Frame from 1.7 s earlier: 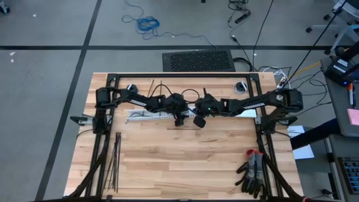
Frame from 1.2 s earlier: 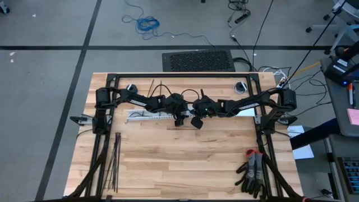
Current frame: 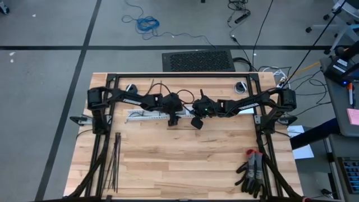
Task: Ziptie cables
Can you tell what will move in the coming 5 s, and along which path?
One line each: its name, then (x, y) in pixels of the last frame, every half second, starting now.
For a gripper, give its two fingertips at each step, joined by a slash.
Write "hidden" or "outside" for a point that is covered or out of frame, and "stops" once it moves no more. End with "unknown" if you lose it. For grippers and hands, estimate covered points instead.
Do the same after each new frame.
robot's left gripper: (180, 107)/(180, 117) (182, 110)/(183, 117) (183, 110)/(183, 118) (180, 109)/(181, 117) (175, 111)/(175, 120) (173, 111)/(174, 119) (176, 112)/(176, 119) (176, 112)/(176, 119) (178, 112)/(179, 119) (183, 110)/(183, 121) (170, 113)/(172, 123)
robot's right gripper: (191, 114)/(191, 114) (190, 114)/(190, 114) (185, 114)/(185, 114) (184, 115)/(184, 115) (184, 114)/(184, 114) (183, 115)/(183, 115) (183, 113)/(183, 113) (192, 109)/(192, 109) (186, 111)/(186, 111) stops

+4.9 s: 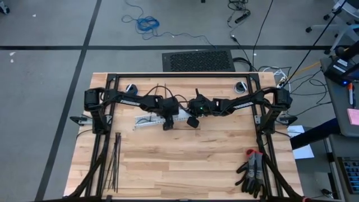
robot's right gripper: (187, 112)/(187, 112) (186, 113)/(186, 113) (183, 113)/(183, 113) (188, 112)/(188, 112) (181, 117)/(181, 117) (182, 110)/(182, 110) (188, 112)/(188, 112) (185, 114)/(185, 114) (180, 118)/(180, 118) (175, 120)/(175, 120) (174, 119)/(174, 119)

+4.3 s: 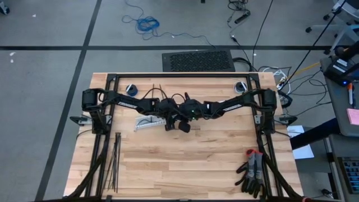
thin blue cable: (165, 116) (165, 116) (165, 116) (164, 116) (163, 116) (161, 118) (160, 119) (159, 119) (159, 119) (158, 118) (156, 115)
robot's left gripper: (176, 114)/(177, 121) (167, 113)/(169, 121) (174, 114)/(175, 122) (175, 114)/(176, 122) (173, 114)/(174, 122) (172, 116)/(173, 123) (169, 110)/(170, 119) (162, 114)/(166, 122) (171, 114)/(174, 123) (165, 117)/(168, 127) (165, 117)/(168, 125)
robot's right gripper: (175, 120)/(175, 120) (175, 119)/(175, 119) (174, 119)/(174, 119) (182, 115)/(182, 115) (181, 118)/(181, 118) (181, 118)/(181, 118) (181, 118)/(181, 118) (180, 118)/(180, 118) (180, 119)/(180, 119) (180, 119)/(180, 119) (176, 120)/(176, 120)

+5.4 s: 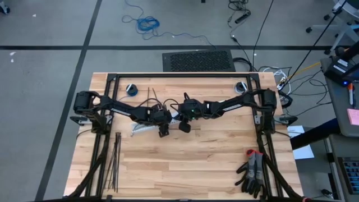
black zip tie: (148, 107) (153, 105) (153, 105) (154, 104) (154, 104) (155, 104) (154, 104) (154, 104) (155, 103) stops
black zip tie: (159, 105) (164, 104) (165, 104) (165, 104) (165, 103) (167, 103) (167, 103) (166, 103) (167, 103) (169, 103) (171, 103)
robot's left gripper: (166, 117)/(168, 124) (170, 116)/(172, 123) (172, 116)/(173, 124) (172, 116)/(173, 124) (172, 116)/(173, 123) (173, 116)/(175, 123) (173, 116)/(175, 123) (172, 113)/(174, 123) (162, 113)/(165, 124) (164, 116)/(166, 123) (166, 116)/(168, 123)
robot's right gripper: (174, 119)/(174, 119) (180, 119)/(180, 119) (179, 122)/(179, 122) (181, 119)/(181, 119) (176, 120)/(176, 120) (178, 116)/(178, 116) (183, 115)/(183, 115) (180, 117)/(180, 117) (180, 117)/(180, 117) (178, 118)/(178, 118) (175, 117)/(175, 117)

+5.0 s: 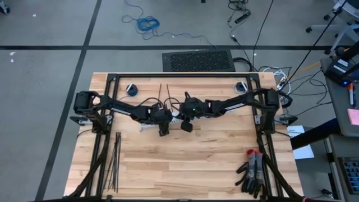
robot's left gripper: (166, 116)/(168, 123) (167, 116)/(168, 122) (167, 114)/(169, 122) (159, 112)/(162, 123) (160, 115)/(162, 123) (164, 115)/(166, 123) (165, 115)/(167, 123) (166, 115)/(168, 123) (166, 114)/(168, 122) (165, 110)/(168, 120) (156, 112)/(158, 123)

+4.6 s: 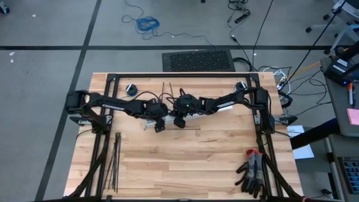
black zip tie: (161, 102) (162, 102) (163, 101) (164, 101) (164, 101) (164, 101) (164, 100) (165, 100) (167, 100) (169, 99) (171, 99)
black zip tie: (173, 101) (174, 101) (176, 101) (177, 100) (176, 100) (176, 100) (177, 100) (178, 100) (179, 100) (182, 99) (183, 98)
robot's left gripper: (162, 111)/(165, 120) (156, 113)/(159, 123) (159, 115)/(161, 122) (160, 114)/(162, 122) (160, 114)/(162, 122) (162, 113)/(164, 120) (161, 111)/(164, 120) (154, 111)/(156, 121) (156, 114)/(158, 120) (159, 114)/(161, 119) (161, 114)/(163, 119)
robot's right gripper: (171, 116)/(171, 116) (171, 117)/(171, 117) (167, 115)/(167, 115) (167, 115)/(167, 115) (174, 114)/(174, 114) (169, 116)/(169, 116) (169, 116)/(169, 116) (170, 116)/(170, 116) (170, 117)/(170, 117) (167, 116)/(167, 116) (179, 112)/(179, 112)

